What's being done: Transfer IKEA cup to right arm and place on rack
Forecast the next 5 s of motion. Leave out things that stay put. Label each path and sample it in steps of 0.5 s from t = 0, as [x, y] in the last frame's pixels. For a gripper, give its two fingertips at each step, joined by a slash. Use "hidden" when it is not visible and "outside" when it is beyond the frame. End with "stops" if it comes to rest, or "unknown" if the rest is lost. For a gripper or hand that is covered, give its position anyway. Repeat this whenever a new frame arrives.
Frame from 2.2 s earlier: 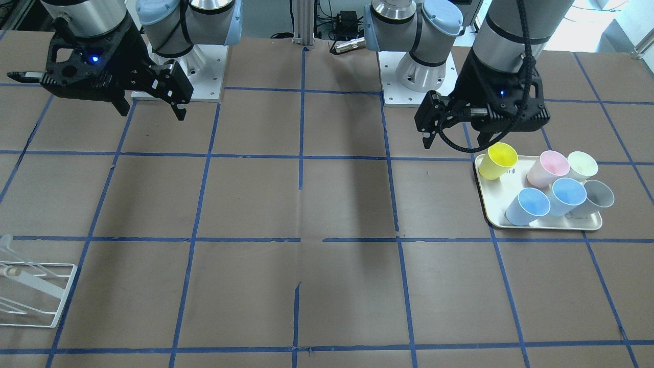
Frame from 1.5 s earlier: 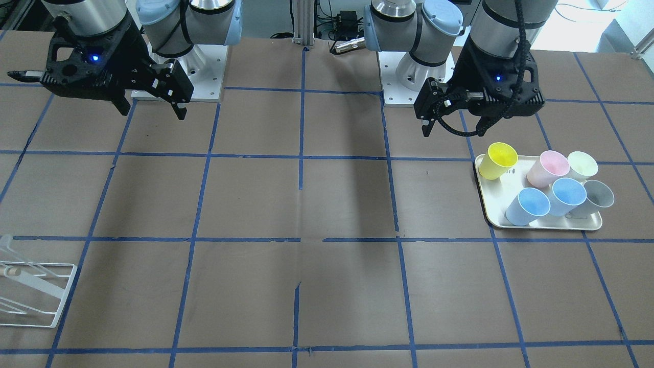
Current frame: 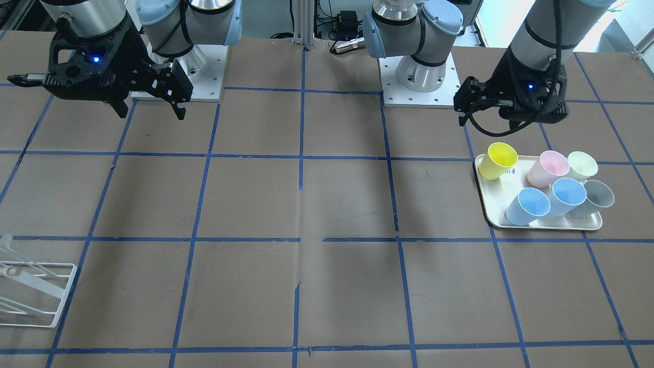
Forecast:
yellow cup: [498, 162] [498, 162] [498, 162] [498, 162] [498, 162] [498, 162] [497, 160] [496, 158] [498, 151] [499, 141] [434, 115]
robot's left gripper: [509, 127]/[463, 123] [540, 132]/[501, 126] [546, 142]/[511, 138] [537, 151]/[503, 147] [529, 153]/[497, 149] [528, 156]/[497, 152] [525, 158]/[496, 154] [510, 158]/[505, 157] [522, 157]/[521, 157] [514, 145]/[513, 145] [454, 127]/[453, 126]

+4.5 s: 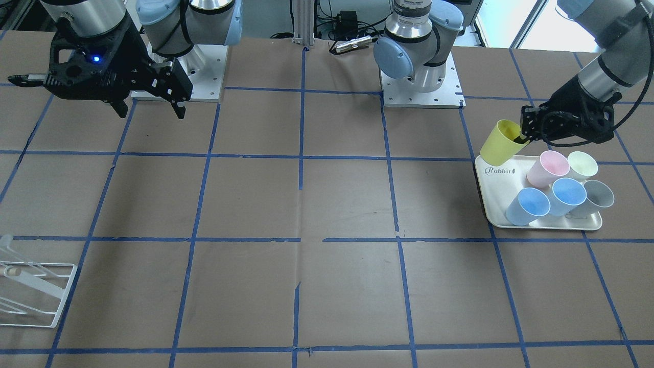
yellow cup: [502, 142] [437, 116] [372, 90] [337, 77] [311, 67] [296, 61] [293, 58] [282, 47] [277, 36] [273, 28] [273, 26]
robot's left gripper: [515, 146]/[514, 145] [457, 128]/[456, 127] [381, 104]/[381, 103] [323, 78]/[323, 77] [305, 78]/[305, 77] [300, 76]/[300, 75] [297, 73]/[297, 72] [287, 64]/[287, 62] [280, 51]/[280, 49] [279, 46]/[279, 45] [279, 45]/[278, 43]
robot's right gripper: [180, 115]/[128, 114] [176, 117]/[124, 116] [172, 117]/[120, 115] [179, 116]/[129, 116] [177, 108]/[141, 113] [193, 84]/[176, 96] [199, 57]/[198, 87] [203, 62]/[207, 97] [216, 46]/[219, 83] [242, 19]/[241, 60] [248, 10]/[246, 51]

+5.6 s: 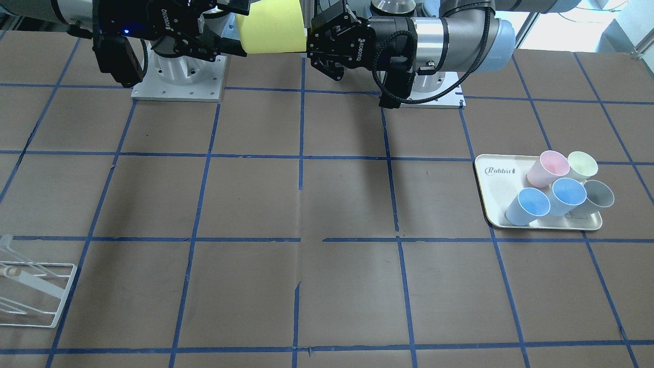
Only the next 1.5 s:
robot's left gripper: [279, 44]/[278, 42] [279, 45]/[279, 43] [279, 46]/[279, 44] [287, 59]/[283, 21]

